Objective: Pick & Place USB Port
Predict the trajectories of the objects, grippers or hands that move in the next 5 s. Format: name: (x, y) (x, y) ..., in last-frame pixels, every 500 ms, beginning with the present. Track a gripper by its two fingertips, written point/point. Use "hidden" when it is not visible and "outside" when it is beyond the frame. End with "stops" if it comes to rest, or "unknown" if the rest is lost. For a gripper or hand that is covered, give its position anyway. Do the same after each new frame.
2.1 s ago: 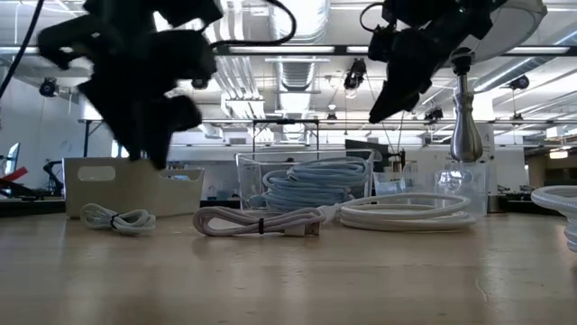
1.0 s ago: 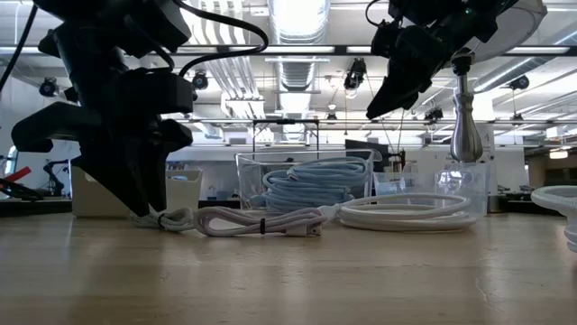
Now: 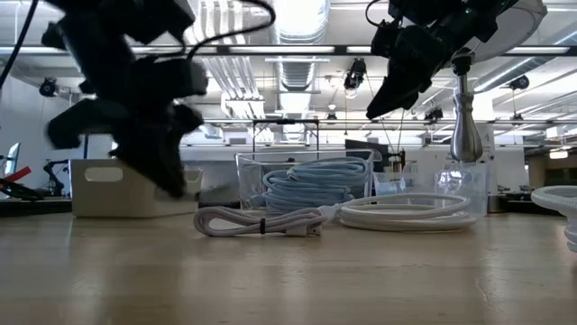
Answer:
small white cable bundle: (191, 193) (168, 176) (144, 159) hidden hidden hidden hidden hidden hidden hidden hidden
pinkish USB cable bundle: (259, 222) (259, 222) (259, 222) (259, 222) (259, 222) (259, 222) (259, 222) (259, 222) (259, 222) (262, 222) (201, 159)
robot's left gripper: (184, 192)/(184, 192) (187, 115)/(186, 115) (135, 137)/(134, 137) (145, 173)/(145, 173) (149, 194)/(148, 195) (155, 178)/(150, 183) (203, 118)/(204, 116) (256, 100)/(252, 92) (242, 210)/(234, 209) (238, 235)/(235, 236) (201, 141)/(200, 141)
robot's right gripper: (370, 111)/(369, 116) (370, 111)/(369, 115) (369, 109)/(368, 113) (364, 103)/(362, 107) (364, 104)/(363, 107) (366, 105)/(365, 109) (377, 120)/(376, 124) (380, 113)/(378, 119) stops

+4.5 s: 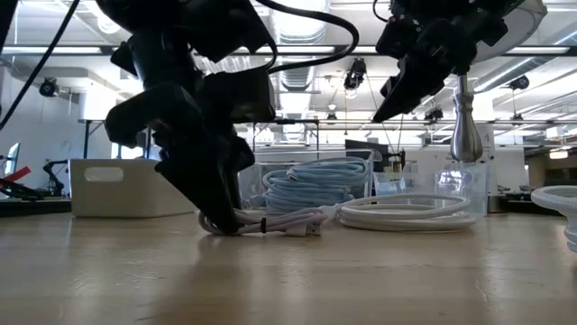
pinkish USB cable bundle: (262, 222) (201, 159) (150, 127) (129, 135) hidden hidden hidden hidden hidden hidden hidden
beige plastic bin: (135, 188) (135, 188) (135, 188) (136, 188) (142, 188) (149, 189) stops
robot's left gripper: (238, 235)/(235, 236) (201, 141)/(200, 141) (137, 114)/(136, 115) (122, 158)/(121, 158) (142, 185)/(141, 186) (138, 194)/(133, 198) (158, 170)/(152, 176) (197, 129)/(194, 134) (218, 113)/(217, 118) stops
robot's right gripper: (382, 114)/(377, 119) (382, 113)/(377, 119) (381, 113)/(376, 118) (381, 113)/(376, 118) (381, 113)/(376, 118) (381, 113)/(376, 118) (380, 112)/(375, 118) (385, 103)/(379, 111) (501, 100)/(489, 118) outside outside

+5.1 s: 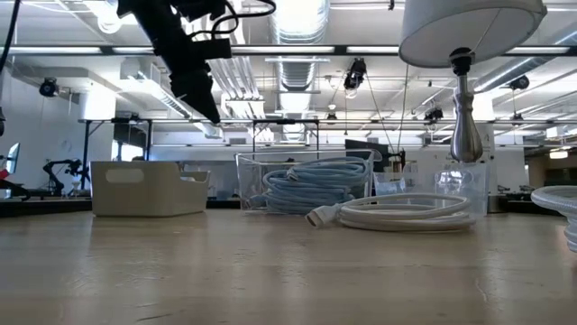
light grey cable bundle: hidden hidden hidden hidden hidden hidden (421, 98) (336, 94) (293, 108) (289, 108) (280, 110)
robot's left gripper: (216, 116)/(217, 120) (226, 110)/(227, 113) (228, 108)/(230, 112) (228, 108)/(230, 112) (228, 108)/(230, 112) (239, 108)/(239, 108) (267, 97)/(266, 93) (274, 83)/(274, 76) (296, 105)/(298, 99) (296, 112)/(297, 109) (293, 120)/(294, 118)
robot's right gripper: outside outside outside outside outside (494, 60)/(494, 61) (402, 80)/(402, 80) (321, 51)/(321, 51) (286, 83)/(287, 83) (285, 78)/(286, 80) (293, 95)/(295, 100)

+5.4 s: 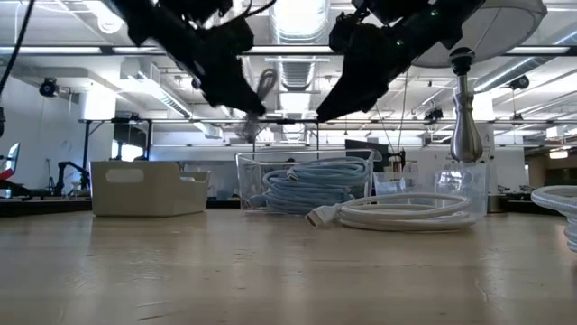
light grey cable bundle: (258, 106) (188, 114) hidden hidden hidden hidden hidden hidden hidden hidden hidden
robot's left gripper: (264, 114)/(265, 112) (189, 120)/(189, 121) (159, 167)/(159, 169) (150, 196)/(149, 198) (157, 185)/(155, 190) (178, 147)/(178, 150) (204, 118)/(206, 120) (226, 104)/(227, 105) (227, 103)/(228, 104) (227, 104)/(228, 104) (232, 100)/(234, 100)
robot's right gripper: (320, 113)/(320, 118) (321, 111)/(321, 116) (319, 109)/(319, 114) (319, 110)/(319, 114) (320, 110)/(319, 114) (349, 135)/(346, 139) (377, 160)/(373, 162) (395, 178)/(389, 179) (400, 186)/(396, 187) (405, 199)/(402, 199) (404, 196)/(399, 196)

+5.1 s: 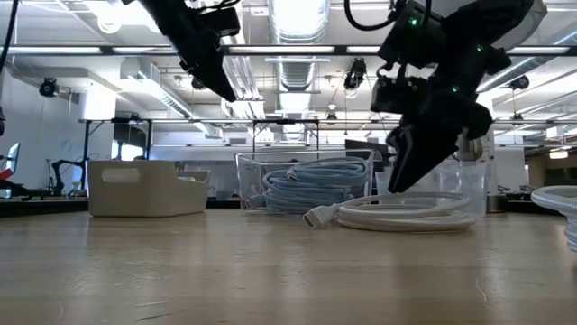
coiled white power cord: (393, 212) (393, 212) (385, 213) (385, 213) (388, 213) (409, 168) (411, 122) (413, 116) (418, 161) (421, 174) (422, 177)
translucent plastic bin: (432, 190) (432, 190) (432, 190) (432, 190) (432, 190) (432, 190) (432, 190) (432, 190) (443, 185) (454, 185) (454, 188)
robot's left gripper: (233, 100)/(234, 100) (233, 100)/(234, 100) (230, 105)/(231, 105) (224, 117)/(224, 118) (225, 116)/(225, 117) (226, 115)/(227, 116) (229, 113)/(229, 114) stops
robot's right gripper: (399, 190)/(394, 191) (398, 192)/(392, 192) (432, 183)/(420, 183) (465, 196)/(443, 193) (467, 236)/(452, 233) (457, 147)/(457, 147) (425, 64)/(425, 64) (415, 113)/(415, 113) (405, 154)/(405, 153) (409, 179)/(410, 176) (412, 172)/(413, 168)

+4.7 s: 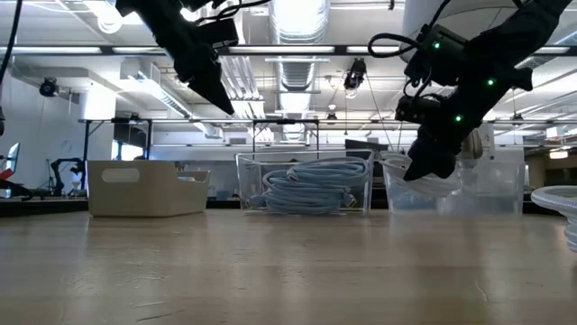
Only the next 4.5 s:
coiled white braided cable: (566, 215) (566, 215) (566, 215) (566, 215) (566, 215) (566, 215) (568, 215) (548, 190) (511, 148) (474, 107)
robot's left gripper: (232, 111)/(232, 112) (232, 111)/(232, 112) (232, 111)/(233, 111) (232, 111)/(233, 111) (232, 111)/(233, 111) (229, 116)/(230, 117) (227, 122)/(228, 123) (229, 121)/(230, 122) (236, 116)/(237, 116) (239, 113)/(241, 113)
robot's right gripper: (406, 178)/(408, 174) (414, 162)/(415, 160) (466, 139)/(459, 147) (502, 125)/(488, 138) outside/(564, 121) outside/(575, 156) outside outside outside (494, 126)/(493, 126)

